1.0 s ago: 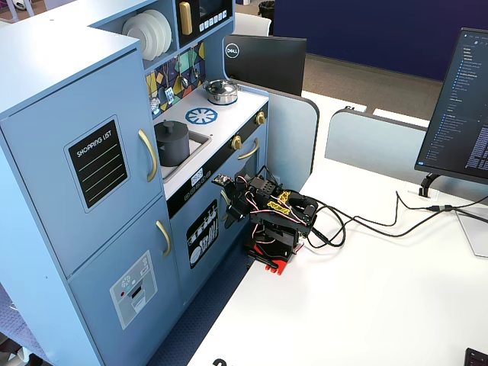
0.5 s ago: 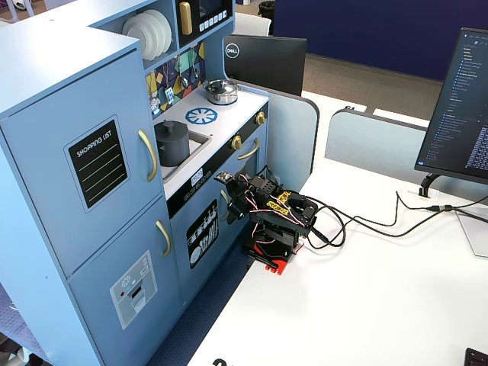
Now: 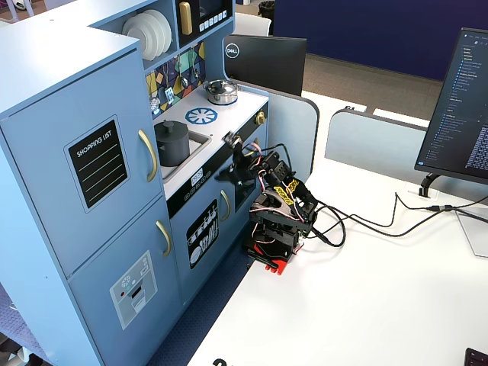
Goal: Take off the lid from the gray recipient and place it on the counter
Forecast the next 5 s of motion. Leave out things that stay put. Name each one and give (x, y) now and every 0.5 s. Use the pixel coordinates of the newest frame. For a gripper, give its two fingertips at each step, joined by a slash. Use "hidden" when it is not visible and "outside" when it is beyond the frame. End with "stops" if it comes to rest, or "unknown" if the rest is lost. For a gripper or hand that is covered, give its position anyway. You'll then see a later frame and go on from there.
gray pot lid: (171, 130) (171, 130) (171, 130) (171, 130) (171, 130) (178, 125) (197, 113) (208, 114) (211, 120) stops
black robot gripper: (215, 178)/(220, 172) (188, 132)/(201, 122) (171, 132)/(185, 122) (167, 131)/(178, 121) (163, 130)/(170, 120) (169, 125)/(174, 116) (192, 113)/(195, 107) (202, 114)/(205, 109) (201, 119)/(207, 114) (197, 121)/(208, 116) (202, 132)/(210, 129)

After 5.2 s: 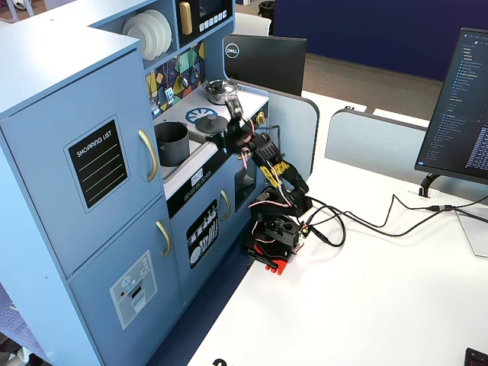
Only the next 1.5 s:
black robot gripper: (205, 138)/(211, 135) (221, 197)/(218, 195) (228, 223)/(222, 221) (227, 226)/(224, 223)

